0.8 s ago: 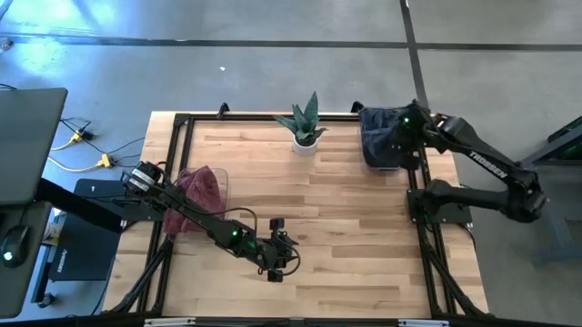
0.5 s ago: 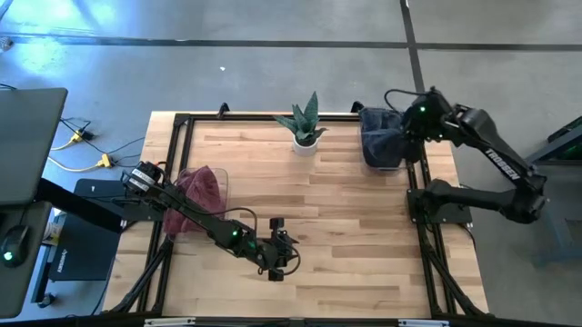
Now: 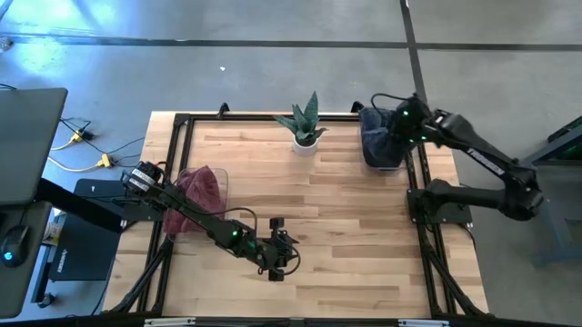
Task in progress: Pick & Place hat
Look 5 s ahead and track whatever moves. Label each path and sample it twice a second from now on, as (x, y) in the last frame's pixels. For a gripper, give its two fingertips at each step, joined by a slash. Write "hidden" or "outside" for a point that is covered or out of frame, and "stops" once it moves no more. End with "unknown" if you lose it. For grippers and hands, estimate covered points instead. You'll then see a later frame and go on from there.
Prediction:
robot's left gripper: (299, 244)/(299, 256) (299, 244)/(299, 256) (300, 244)/(300, 255) (286, 220)/(286, 220) (244, 176)/(244, 176) (226, 174)/(226, 174) (230, 184)/(230, 184) (231, 189)/(231, 189) stops
robot's right gripper: (390, 139)/(391, 137) (385, 131)/(387, 129) (368, 175)/(368, 175) (365, 217)/(365, 217) (364, 217)/(364, 216) (363, 212)/(363, 212) (363, 213)/(363, 212) (363, 213)/(363, 213) (363, 214)/(363, 213) (363, 210)/(363, 210) (370, 199)/(370, 199)

